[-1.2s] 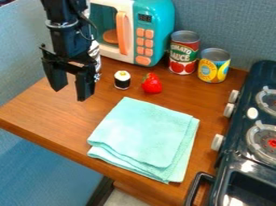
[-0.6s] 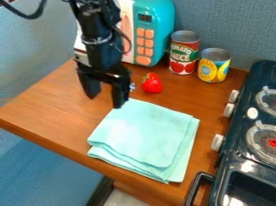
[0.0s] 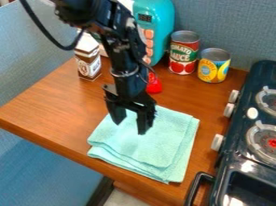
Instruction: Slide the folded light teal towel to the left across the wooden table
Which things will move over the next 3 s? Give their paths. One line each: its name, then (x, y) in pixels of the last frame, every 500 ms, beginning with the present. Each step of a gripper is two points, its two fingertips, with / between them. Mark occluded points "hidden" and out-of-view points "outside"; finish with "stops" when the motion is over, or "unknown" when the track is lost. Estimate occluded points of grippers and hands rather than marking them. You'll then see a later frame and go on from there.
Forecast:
folded light teal towel: (146, 139) (146, 139) (146, 139) (119, 131) (89, 120) (82, 117) (78, 117)
black robot gripper: (119, 124)/(142, 134) (127, 134)/(151, 143) (126, 137)/(150, 148) (100, 128)/(122, 139) (72, 115)/(94, 126) (65, 109)/(86, 119) (60, 106)/(82, 115)

